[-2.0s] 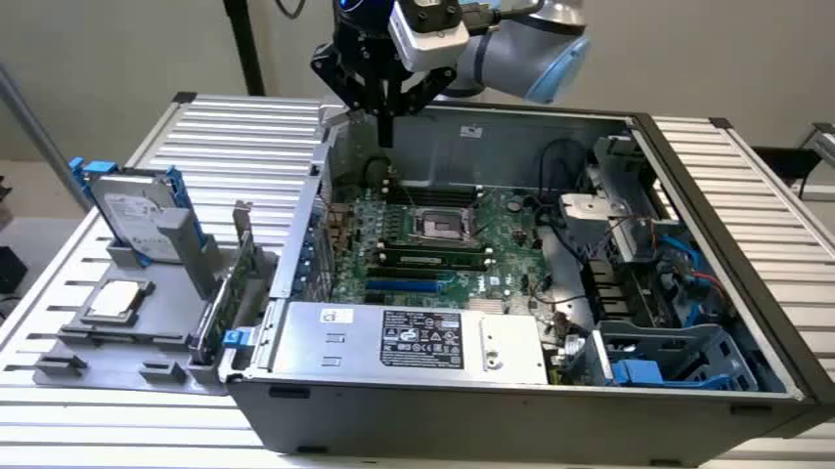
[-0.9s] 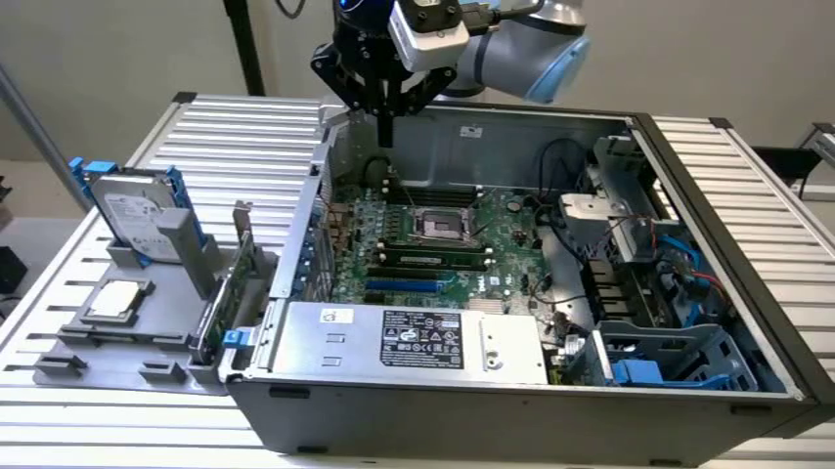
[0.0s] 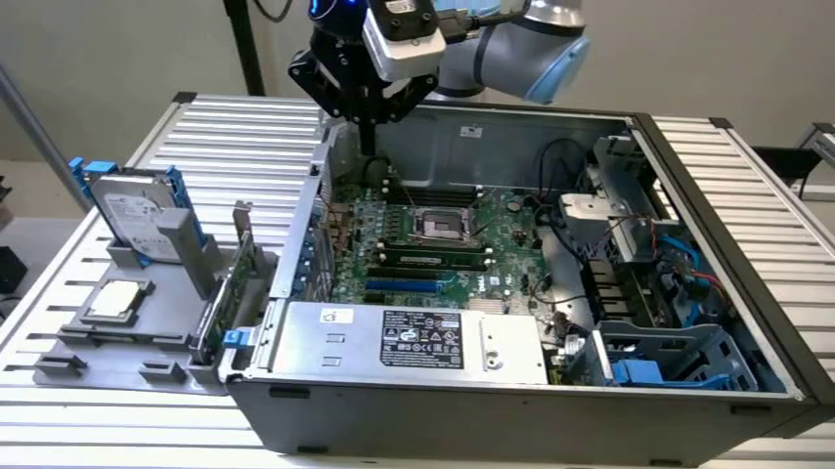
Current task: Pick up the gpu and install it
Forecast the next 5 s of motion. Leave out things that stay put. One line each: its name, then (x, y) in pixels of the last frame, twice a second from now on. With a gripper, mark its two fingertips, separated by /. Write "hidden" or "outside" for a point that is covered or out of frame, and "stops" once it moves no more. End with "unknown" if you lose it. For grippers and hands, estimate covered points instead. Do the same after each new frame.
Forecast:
gripper: (366, 152)/(366, 152) (343, 158)/(342, 158) (319, 162)/(318, 162) (294, 166)/(294, 166) (271, 170)/(270, 170) (248, 176)/(248, 176) (226, 182)/(226, 182) (205, 187)/(204, 187) (196, 191)/(195, 191) stops

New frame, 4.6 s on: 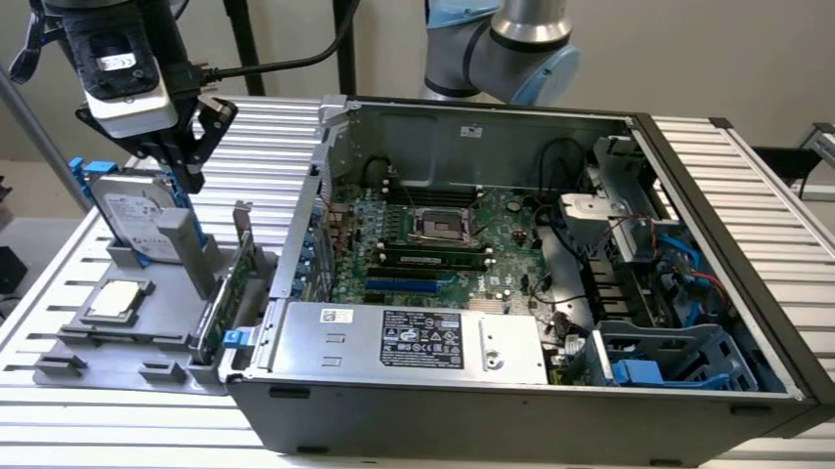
gripper: (196, 191)/(195, 191) (196, 191)/(195, 191) (200, 191)/(192, 191) (211, 191)/(179, 189) (214, 200)/(175, 197) (211, 219)/(172, 217) (211, 235)/(171, 232) (213, 245)/(174, 242) (215, 253)/(177, 249) (217, 259)/(180, 255) (220, 265)/(183, 261)

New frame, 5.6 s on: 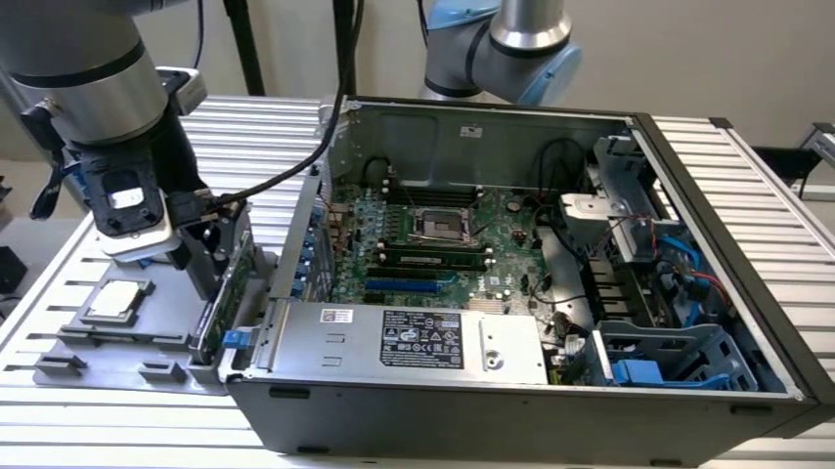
gripper: (223, 272)/(187, 267) (225, 277)/(189, 273) (227, 283)/(192, 279) (230, 288)/(195, 284) (232, 293)/(198, 289) (235, 298)/(201, 294) stops

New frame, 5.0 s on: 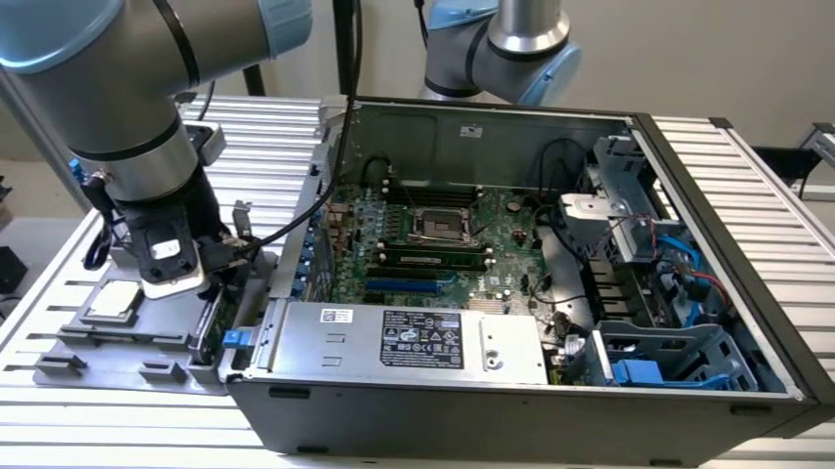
green graphics card: (224, 297) (222, 299) (221, 300) (221, 300) (219, 299) (218, 298) (216, 295) (211, 287) (207, 278) (202, 270) (196, 257)
gripper: (237, 300)/(205, 297) (233, 301)/(209, 298) (228, 300)/(214, 299) (228, 300)/(214, 299) (227, 300)/(212, 299) (226, 299)/(211, 297) (224, 296)/(209, 295) (220, 290)/(205, 289) (216, 282)/(200, 281) (210, 269)/(194, 268) (204, 255)/(187, 253)

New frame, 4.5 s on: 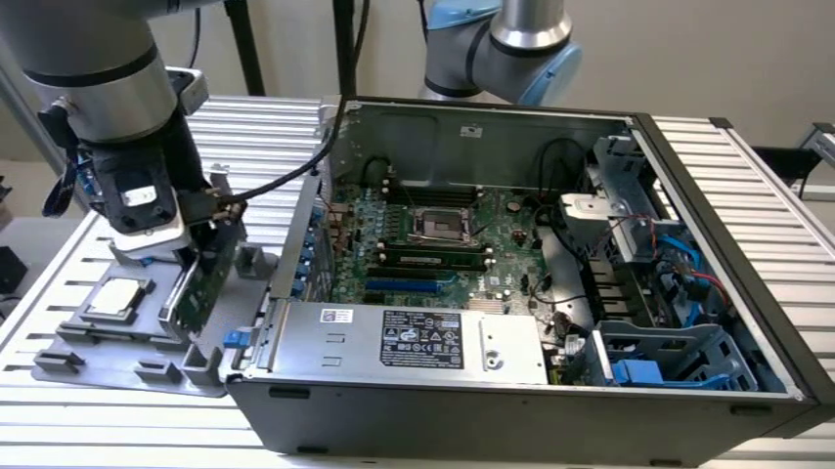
green graphics card: (202, 270) (196, 257) (191, 244) (190, 230) (195, 217) (205, 202) (221, 188) (244, 179) (269, 174) (296, 172) (323, 170)
gripper: (210, 269)/(194, 268) (204, 255)/(187, 253) (200, 240)/(182, 238) (200, 223)/(181, 221) (205, 205)/(186, 203) (216, 186)/(196, 184) (235, 165)/(214, 162) (259, 150)/(237, 148) (287, 149)/(266, 147) (316, 148)/(295, 146) (345, 148)/(324, 146)

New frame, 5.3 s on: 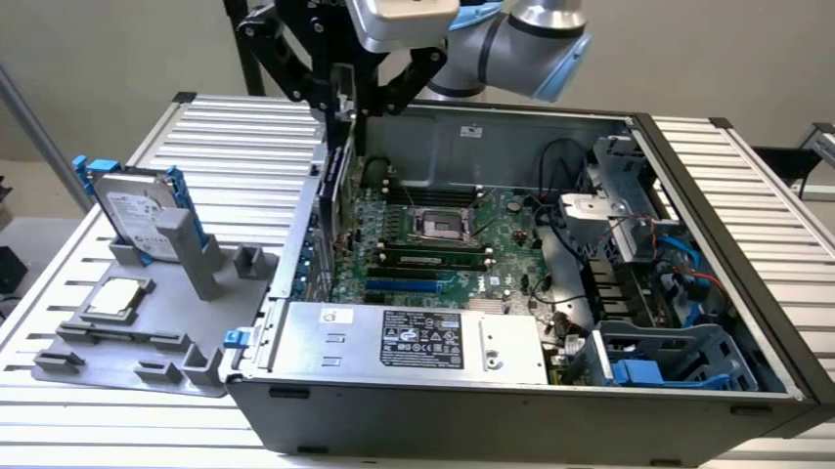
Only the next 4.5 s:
green graphics card: (339, 169) (367, 170) (395, 171) (406, 173) (416, 176) (427, 178) (437, 181) (444, 186) (451, 192) (458, 197)
gripper: (362, 148)/(341, 146) (390, 150)/(370, 148) (410, 154)/(390, 152) (420, 156)/(401, 154) (429, 158)/(410, 156) (438, 161)/(419, 159) (447, 168)/(429, 167) (460, 177)/(442, 175) (467, 180)/(449, 178) (467, 180)/(449, 178)

